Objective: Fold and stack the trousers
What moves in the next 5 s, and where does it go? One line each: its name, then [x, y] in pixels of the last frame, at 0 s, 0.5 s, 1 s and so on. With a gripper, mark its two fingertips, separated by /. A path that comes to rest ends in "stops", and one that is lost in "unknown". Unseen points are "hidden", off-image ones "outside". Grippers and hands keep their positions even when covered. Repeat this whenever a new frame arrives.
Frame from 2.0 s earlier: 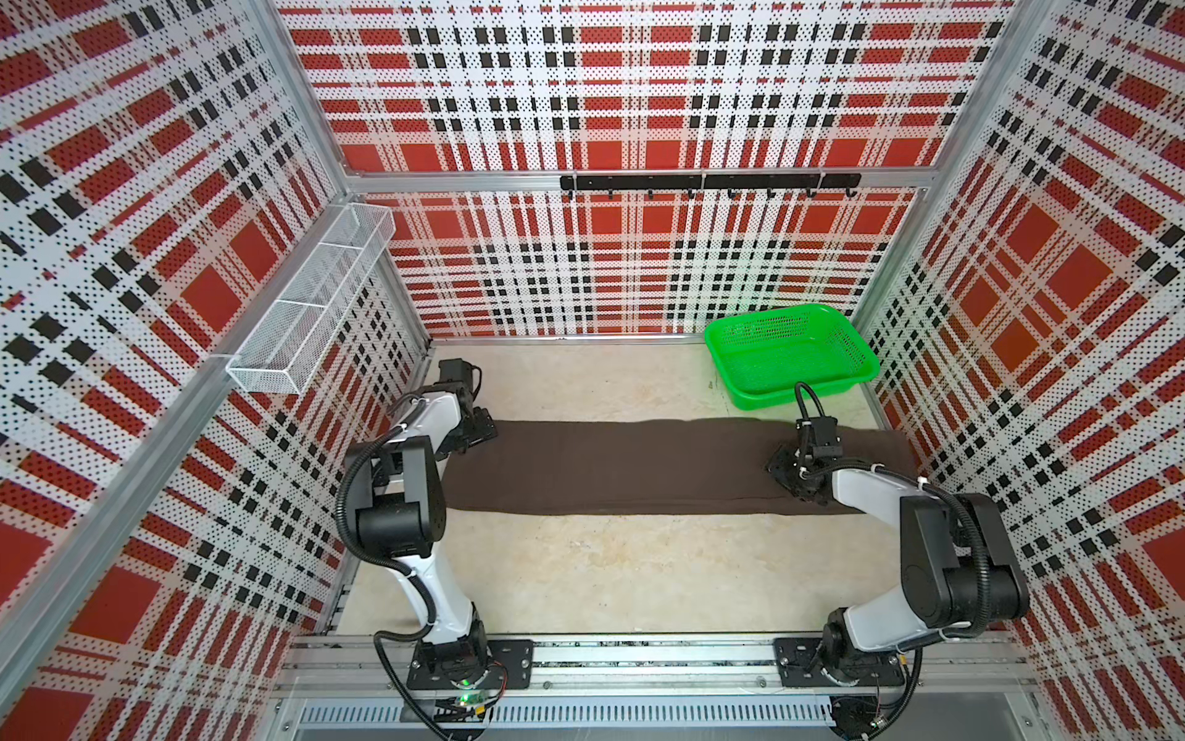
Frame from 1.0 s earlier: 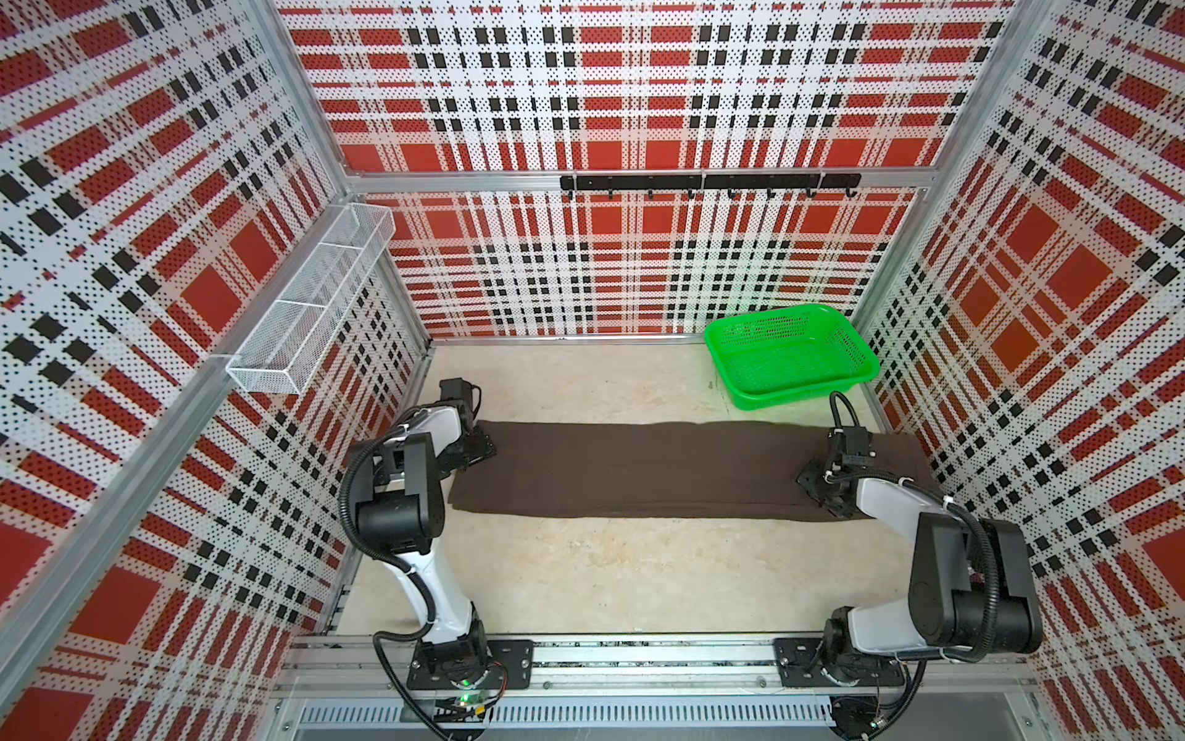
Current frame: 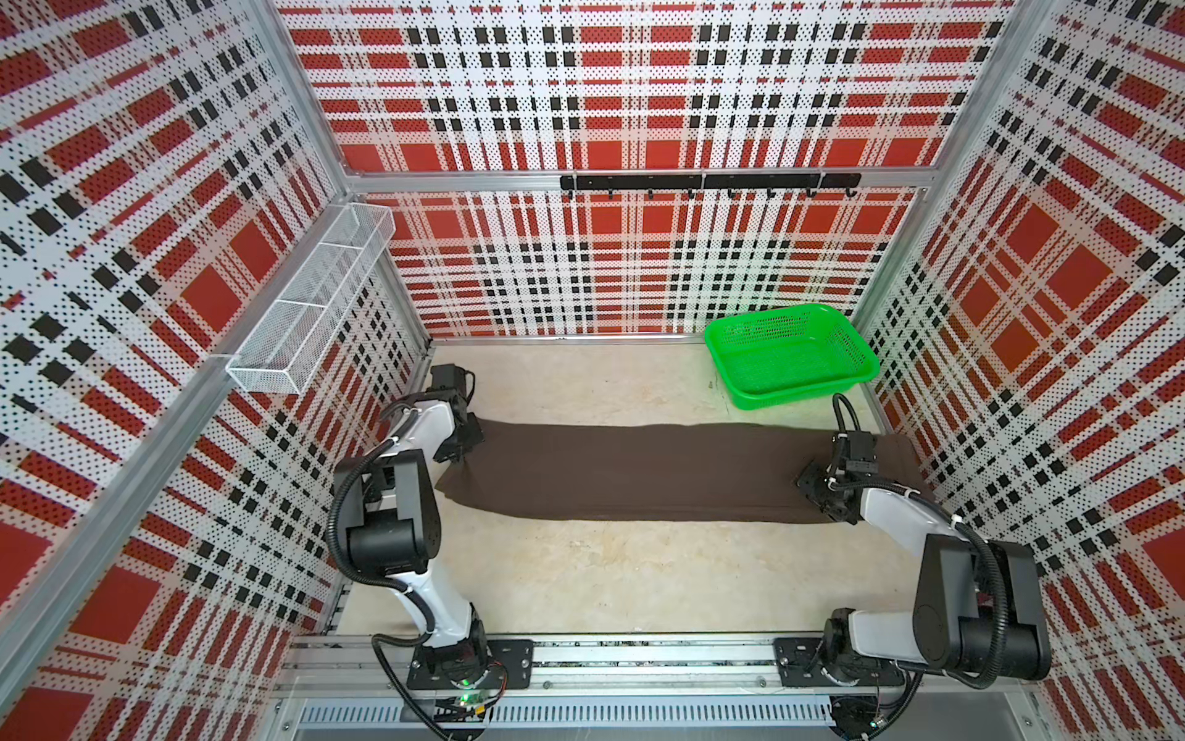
brown trousers: [676, 472] [633, 465] [657, 467] [675, 467] [685, 467] [690, 467] stops
robot's left gripper: [456, 450]/[459, 449] [415, 429]/[418, 428] [486, 424]/[488, 423] [582, 423]/[585, 422] [634, 429]/[637, 428] [647, 441]/[649, 440] [658, 440]/[686, 435] [590, 411]/[620, 400] [554, 470]/[575, 460] [553, 469]/[569, 461] [543, 467]/[566, 456]
robot's right gripper: [795, 479]/[818, 499] [779, 469]/[803, 488] [774, 472]/[798, 490] [774, 471]/[798, 489] [775, 471]/[799, 489] [775, 471]/[799, 489] [775, 470]/[799, 489] [708, 442]/[735, 453] [626, 427]/[653, 433] [617, 455]/[643, 460] [681, 468]/[710, 474]

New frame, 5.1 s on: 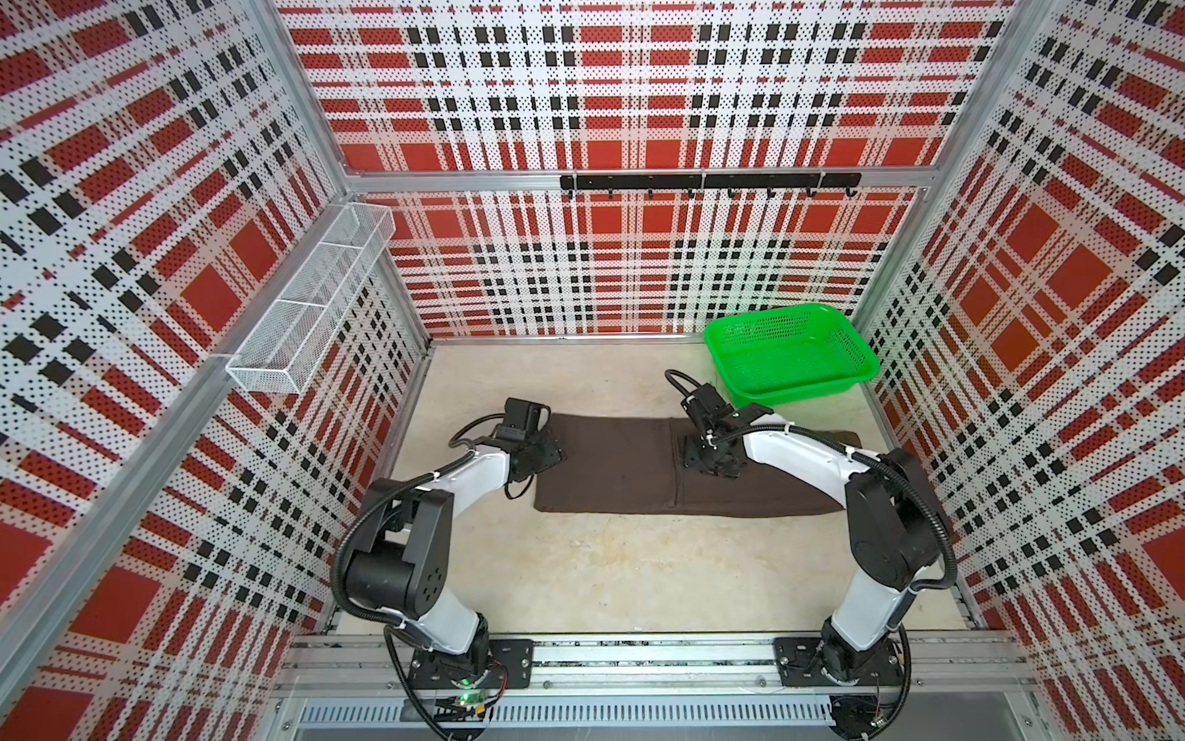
brown trousers: [696, 467] [696, 467] [696, 467] [696, 467] [696, 467] [696, 467] [657, 462] [604, 456] [601, 456] [624, 456] [642, 457]
robot's left gripper: [534, 463]/[562, 450] [506, 462]/[544, 443] [522, 469]/[556, 454] [534, 464]/[560, 454] [544, 466]/[567, 458] [552, 467]/[564, 463] [544, 466]/[547, 465] [451, 433]/[455, 431] [492, 422]/[496, 420] [575, 419]/[579, 418] [663, 432]/[667, 432]
robot's right gripper: [685, 464]/[714, 470] [699, 457]/[727, 465] [731, 455]/[757, 468] [734, 458]/[760, 470] [741, 455]/[766, 468] [746, 451]/[771, 465] [754, 448]/[780, 464] [758, 444]/[788, 463] [729, 450]/[752, 466] [719, 456]/[734, 467] [710, 463]/[718, 468]

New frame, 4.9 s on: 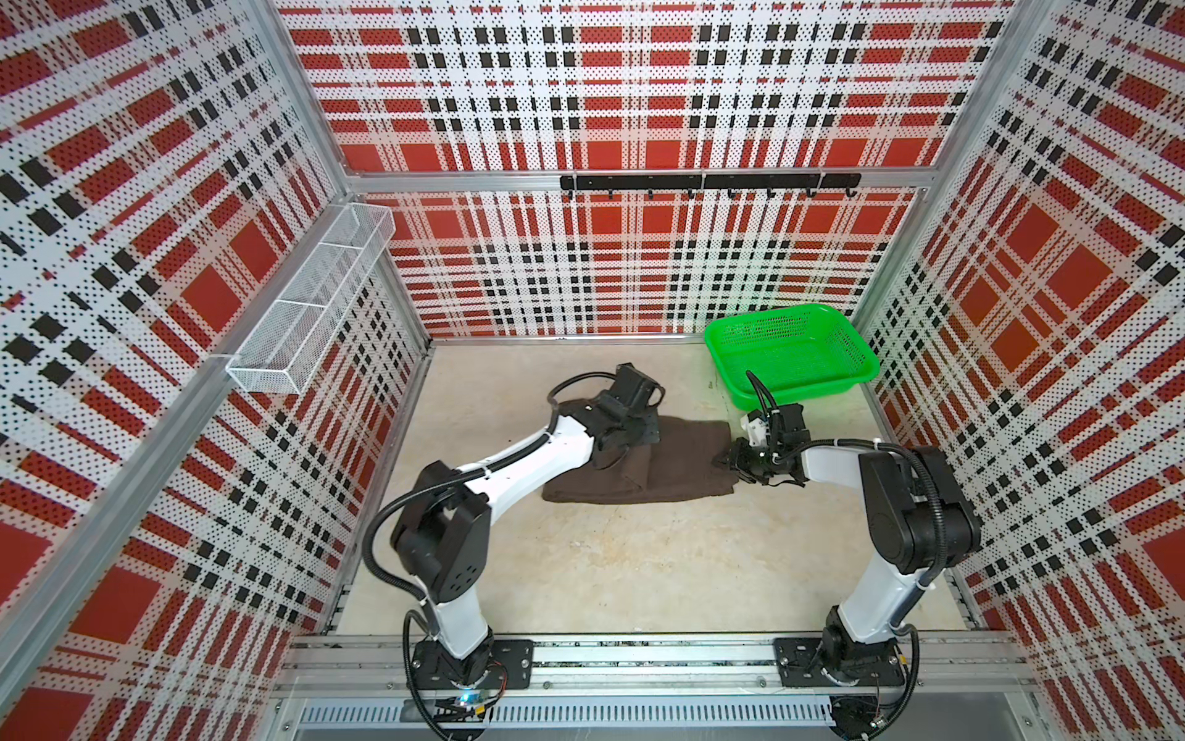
brown trousers: [641, 458] [646, 454] [649, 452] [650, 452] [650, 452] [650, 452] [626, 452] [613, 452] [611, 452] [610, 449] [582, 425]
robot's left gripper: [648, 428]/[652, 428] [699, 435]/[703, 435] [709, 437]/[713, 437] [694, 426]/[724, 425] [626, 414]/[657, 407] [583, 461]/[613, 450] [561, 454]/[592, 441] [534, 409]/[574, 394] [584, 454]/[629, 451] [591, 477]/[634, 475] [562, 448]/[602, 443]
robot's right gripper: [712, 463]/[720, 467] [705, 464]/[712, 468] [705, 464]/[714, 469] [723, 437]/[747, 446] [713, 422]/[728, 428] [710, 449]/[730, 456] [685, 457]/[704, 462] [666, 421]/[703, 430] [717, 426]/[761, 427] [723, 443]/[766, 442] [717, 439]/[759, 439]

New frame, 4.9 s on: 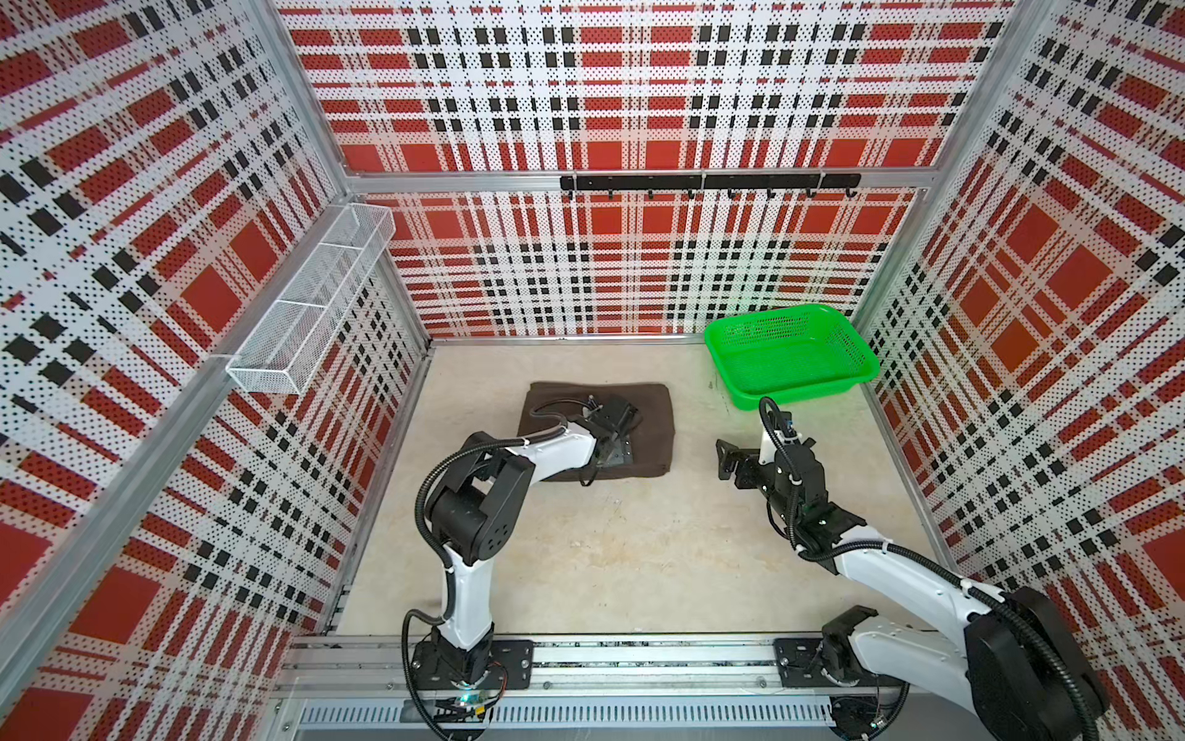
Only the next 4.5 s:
brown trousers: [594, 432] [531, 398] [501, 378] [489, 371] stops
robot's left gripper: [575, 456]/[616, 451] [514, 421]/[553, 415] [473, 398]/[511, 390] [473, 382]/[512, 374] [458, 376]/[506, 357] [429, 467]/[472, 437] [413, 483]/[456, 450] [405, 483]/[447, 450] [427, 448]/[472, 426] [438, 442]/[484, 424]
robot's right gripper: [718, 442]/[761, 442] [714, 426]/[757, 426] [715, 424]/[758, 423] [722, 419]/[768, 418] [761, 411]/[810, 416] [791, 431]/[843, 440] [797, 436]/[846, 446] [792, 432]/[839, 440] [787, 424]/[834, 432] [783, 428]/[830, 434]

